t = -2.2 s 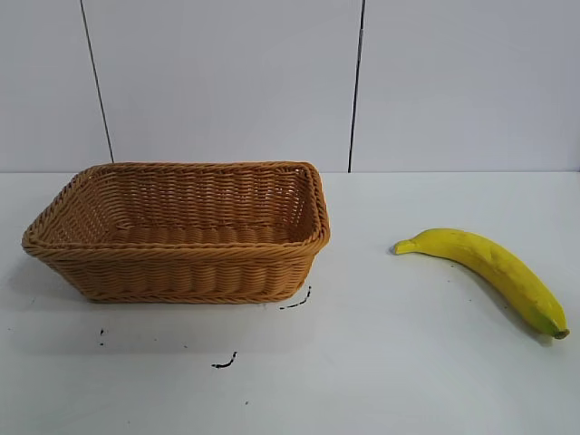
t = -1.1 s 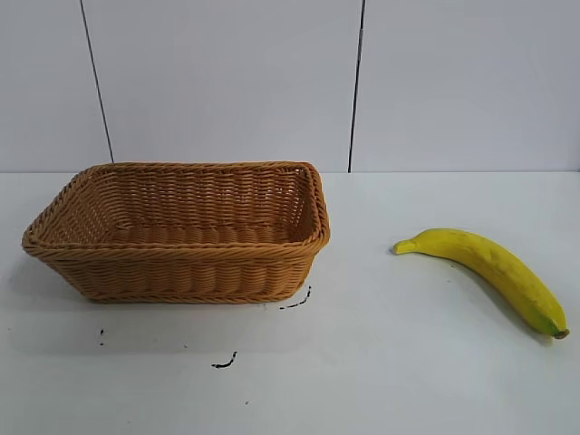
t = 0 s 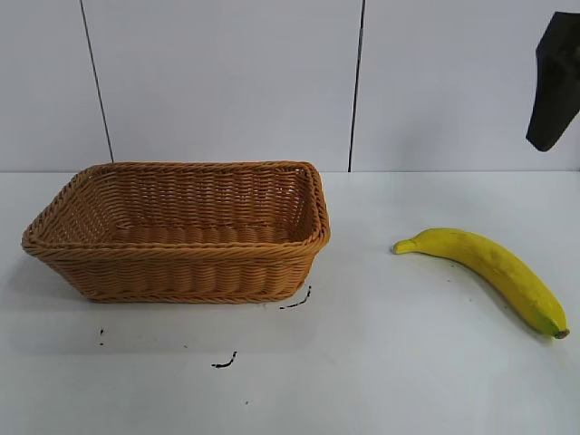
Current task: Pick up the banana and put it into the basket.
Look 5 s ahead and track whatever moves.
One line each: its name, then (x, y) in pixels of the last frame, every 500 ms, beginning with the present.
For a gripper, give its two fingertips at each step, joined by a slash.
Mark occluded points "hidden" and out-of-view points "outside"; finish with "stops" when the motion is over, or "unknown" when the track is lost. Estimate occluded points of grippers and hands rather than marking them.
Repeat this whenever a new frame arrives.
yellow banana: (495, 269) (495, 269) (495, 269) (495, 269) (495, 269) (495, 269) (495, 269) (499, 258) (518, 201) (538, 144) (488, 103)
black robot gripper: (540, 149)/(578, 138) (506, 174)/(563, 161) (476, 207)/(546, 194) (461, 257)/(531, 249) (457, 270)/(529, 263) (457, 268)/(530, 258) (458, 271)/(530, 263) (466, 272)/(536, 263) (498, 217)/(553, 204) (529, 163)/(569, 146) (478, 122)/(517, 105)

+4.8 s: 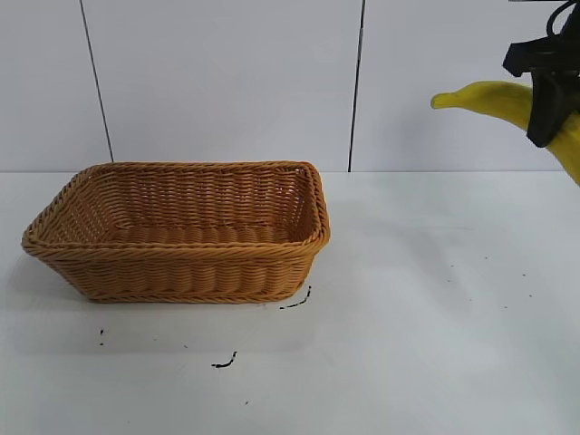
yellow banana: (545, 124) (423, 83) (257, 108) (220, 145) (184, 183) (180, 200) (183, 214) (185, 224) stops
black robot gripper: (537, 145)/(575, 127) (412, 101)/(452, 84) (257, 127)/(290, 109) (225, 163)/(252, 144) (193, 200)/(213, 178) (210, 177)/(251, 162) (238, 142)/(303, 136) (293, 113)/(375, 115) (394, 118)/(476, 124) (465, 142)/(550, 150) (546, 136)/(578, 145)

